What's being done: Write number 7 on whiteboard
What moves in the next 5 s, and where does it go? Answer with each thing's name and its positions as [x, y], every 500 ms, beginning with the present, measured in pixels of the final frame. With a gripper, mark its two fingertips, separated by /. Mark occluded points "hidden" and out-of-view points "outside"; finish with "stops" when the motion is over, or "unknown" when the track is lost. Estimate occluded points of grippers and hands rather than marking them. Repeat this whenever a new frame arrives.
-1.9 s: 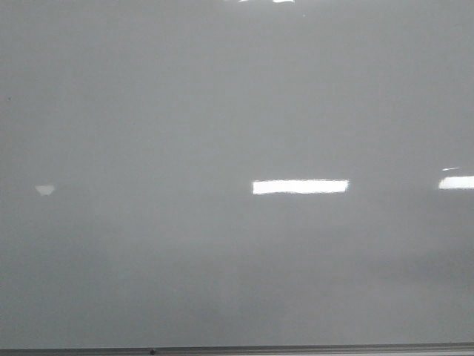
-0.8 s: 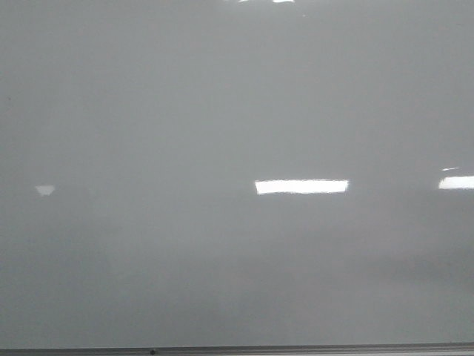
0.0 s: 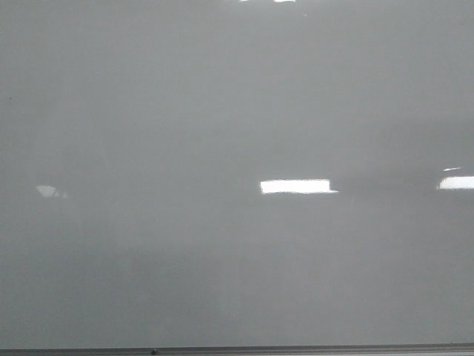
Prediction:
whiteboard marker with red attachment: hidden hidden hidden hidden hidden hidden hidden [84, 53] [121, 66] [131, 66] [134, 62]
left gripper: outside outside outside outside outside outside [4, 77]/[4, 59] [78, 73]/[85, 55] [139, 93]/[151, 72] [150, 95]/[162, 73] [155, 90]/[167, 67]
right gripper: outside outside outside outside outside outside outside outside outside [169, 7]/[157, 0] [181, 4]/[163, 0]

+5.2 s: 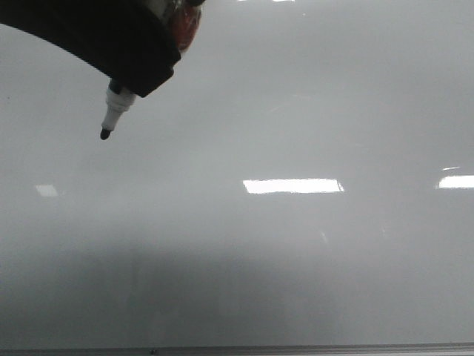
whiteboard marker with red attachment: [135, 61] [187, 75] [282, 119] [224, 105] [178, 108] [255, 108] [199, 163] [166, 132] [126, 138] [105, 123] hidden
left gripper: [156, 88]/[169, 65] [177, 57]/[191, 36] outside outside outside outside outside outside [102, 238]/[110, 189] [111, 197]/[118, 160] outside
right gripper: [187, 3]/[166, 0] [232, 23]/[209, 6] [311, 96]/[297, 75] [247, 83]/[233, 63] [195, 86]/[184, 70] [274, 86]/[263, 70] [212, 137]/[196, 118] [194, 92]/[160, 57] [158, 89]/[111, 43] [142, 73]/[93, 21] outside

